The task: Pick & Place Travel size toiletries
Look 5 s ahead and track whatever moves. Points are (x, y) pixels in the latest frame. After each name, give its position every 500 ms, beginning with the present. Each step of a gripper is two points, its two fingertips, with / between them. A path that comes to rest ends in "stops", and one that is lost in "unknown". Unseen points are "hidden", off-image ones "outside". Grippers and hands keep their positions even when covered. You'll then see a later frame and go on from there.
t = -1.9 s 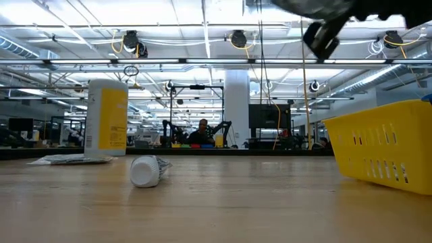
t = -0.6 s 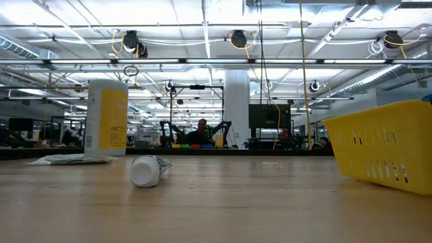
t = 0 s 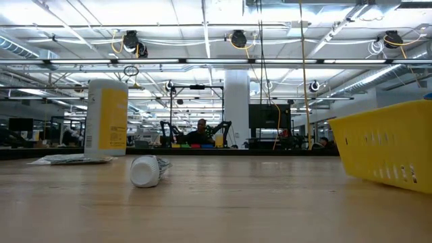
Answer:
robot's left gripper: outside outside outside (183, 6)/outside (60, 88)/(84, 77) outside outside outside outside outside outside

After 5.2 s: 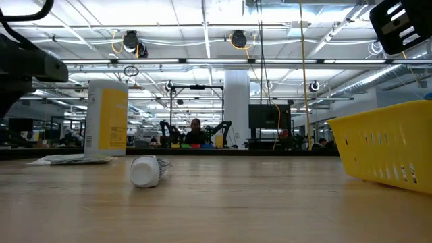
dark toiletry tube: hidden hidden (1, 157) (1, 157) (1, 157) (2, 159) (81, 100) (160, 41) (212, 16) (234, 16) (239, 19)
robot's left gripper: outside outside outside/(14, 158) outside outside outside (25, 134)/(24, 133) (196, 18)/(197, 13) outside outside (253, 8)/(255, 5)
robot's right gripper: outside outside outside outside outside outside outside outside outside/(296, 2) outside/(263, 13) outside/(251, 9)

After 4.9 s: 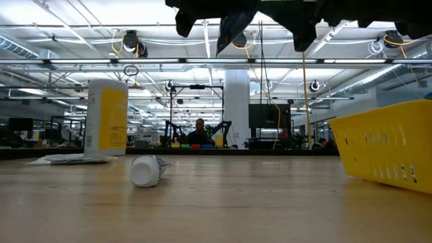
dark toiletry tube: (238, 20) (243, 14) (252, 14) (255, 16) (257, 14) (291, 6) hidden hidden hidden hidden hidden
robot's left gripper: (253, 6)/(254, 3) outside (271, 0)/outside outside (269, 2)/outside outside (243, 35)/(253, 9) (229, 55)/(237, 30) (228, 56)/(236, 32) (216, 72)/(224, 50) (209, 79)/(225, 45)
robot's right gripper: outside/(255, 8) outside/(244, 7) outside/(245, 1) outside/(246, 4) outside outside outside outside outside outside outside

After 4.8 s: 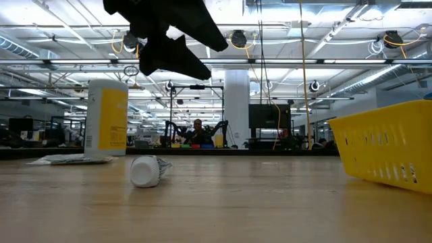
white toothpaste tube: (149, 171) (149, 171) (149, 171) (155, 171) (161, 172) (167, 173) (155, 172) (194, 116) (270, 4) hidden hidden
robot's left gripper: (213, 75)/(225, 49) (185, 96)/(210, 61) (137, 129)/(175, 101) (117, 163)/(161, 141) (121, 180)/(168, 157) (101, 208)/(154, 190) (128, 199)/(137, 195) (164, 151)/(166, 150) outside outside outside

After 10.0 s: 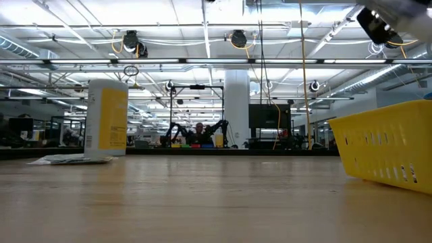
white toothpaste tube: (402, 12) (408, 39) (412, 62) hidden hidden hidden hidden hidden hidden hidden hidden
black disc in clear wrapper: (74, 159) (74, 159) (74, 159) (74, 159) (74, 159) (74, 159) (74, 159) (86, 143) (105, 117) (124, 90) (170, 33)
robot's left gripper: outside (168, 37)/(173, 29) (146, 49)/(148, 43) (129, 65)/(131, 62) (82, 107)/(79, 115) (71, 134)/(68, 142) (79, 146)/(75, 153) (66, 170)/(62, 176) (73, 162)/(73, 162) (110, 89)/(110, 89) (147, 19)/(147, 19)
robot's right gripper: outside (412, 48)/(412, 48) (422, 70)/(422, 70) outside/(414, 77) outside/(407, 53) outside/(405, 45) outside/(406, 45) outside/(406, 44) outside/(406, 44) outside/(406, 44) outside/(404, 38)

